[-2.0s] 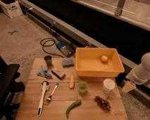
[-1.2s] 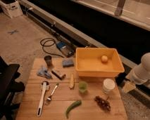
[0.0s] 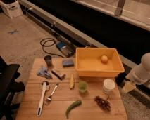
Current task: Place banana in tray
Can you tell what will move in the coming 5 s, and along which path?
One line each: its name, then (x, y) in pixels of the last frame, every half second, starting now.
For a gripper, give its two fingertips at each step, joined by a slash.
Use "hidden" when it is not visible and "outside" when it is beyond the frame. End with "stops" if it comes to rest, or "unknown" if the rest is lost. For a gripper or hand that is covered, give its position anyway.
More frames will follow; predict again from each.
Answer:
robot's right gripper: (124, 91)/(127, 78) (124, 90)/(127, 76) (111, 81)/(112, 66) (96, 75)/(95, 59) (96, 75)/(95, 59) (91, 74)/(88, 59) (76, 77)/(71, 63) (72, 82)/(64, 70) (71, 82)/(62, 71) (72, 82)/(64, 70) (73, 81)/(66, 70)

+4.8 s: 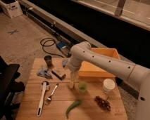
small yellow banana: (72, 81) (72, 81) (72, 81) (72, 81) (72, 81) (71, 81) (70, 77) (69, 74) (66, 64) (70, 59) (84, 61)
robot's right gripper: (72, 81)/(65, 70) (73, 81)/(66, 71) (73, 83)/(65, 74) (71, 86)/(63, 78) (73, 89)/(65, 81) (71, 88)/(67, 83) (70, 87)/(69, 85) (69, 80)/(67, 79) (65, 68)/(64, 66) (70, 63)/(68, 61) (84, 65)/(83, 63)

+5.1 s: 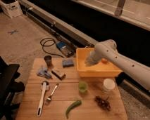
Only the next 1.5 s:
small yellow banana: (87, 62) (88, 64) (89, 65) (90, 66)
robot's right gripper: (87, 67)/(86, 63) (94, 71)/(92, 59) (92, 68)/(90, 54) (92, 68)/(90, 54)

